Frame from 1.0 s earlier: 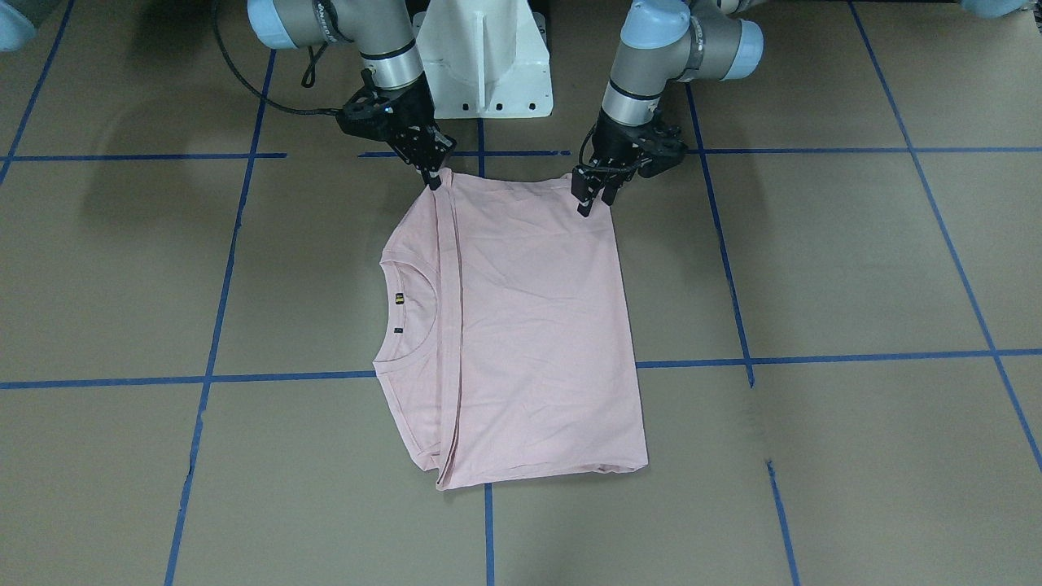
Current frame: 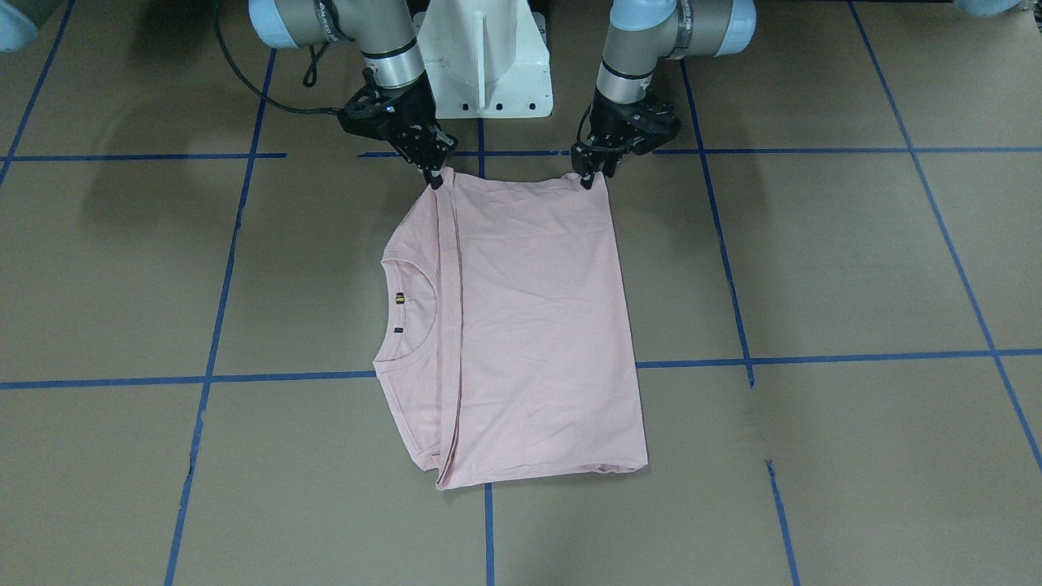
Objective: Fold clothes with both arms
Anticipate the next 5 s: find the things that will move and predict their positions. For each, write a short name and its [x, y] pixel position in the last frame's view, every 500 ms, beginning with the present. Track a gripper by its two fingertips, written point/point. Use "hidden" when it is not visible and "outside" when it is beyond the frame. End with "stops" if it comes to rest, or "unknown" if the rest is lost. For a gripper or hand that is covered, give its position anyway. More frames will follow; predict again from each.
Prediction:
pink T-shirt: [513, 334] [513, 334] [503, 310] [488, 273] [483, 262] [488, 284] [494, 306] [496, 318] stops
robot's left gripper: [605, 179]/[585, 190] [603, 178]/[589, 186] [593, 171]/[592, 171] [578, 111]/[578, 111] [572, 160]/[572, 160] [603, 284]/[603, 285] [617, 309]/[617, 309] [628, 367]/[626, 368] [692, 421]/[664, 431] [813, 393]/[781, 396] [1031, 360]/[989, 351]
robot's right gripper: [437, 188]/[436, 188] [436, 189]/[435, 189] [431, 188]/[430, 187] [397, 132]/[396, 132] [403, 184]/[402, 184] [404, 298]/[403, 298] [412, 333]/[410, 332] [429, 403]/[424, 400] [384, 484]/[339, 454] [206, 501]/[151, 476] outside

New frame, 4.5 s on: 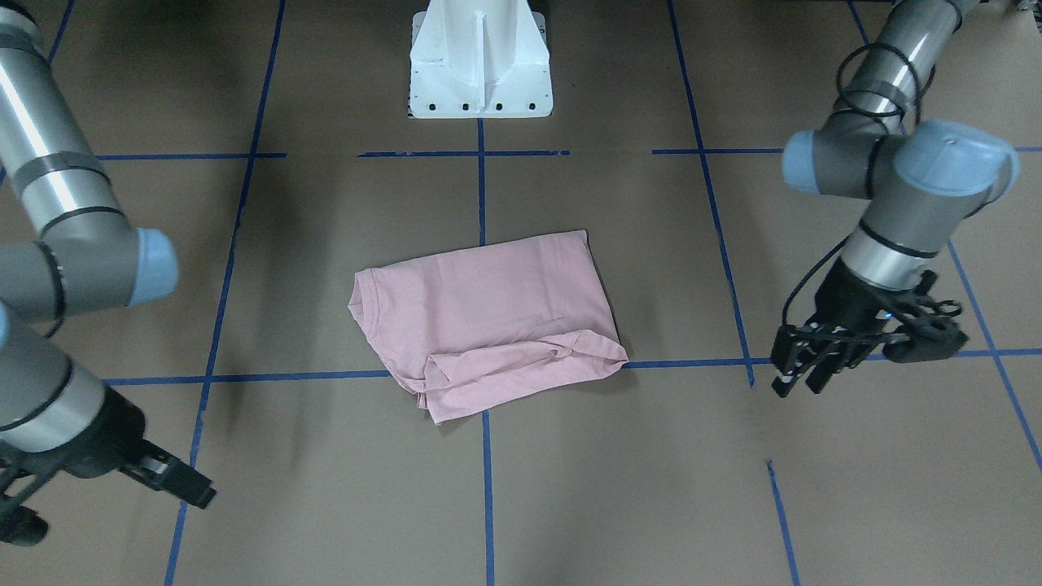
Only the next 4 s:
robot's left gripper: [811, 393]/[779, 396] [1029, 361]/[987, 352] outside outside outside outside outside outside outside
robot's right gripper: [209, 502]/[154, 476] outside outside outside outside outside outside outside outside

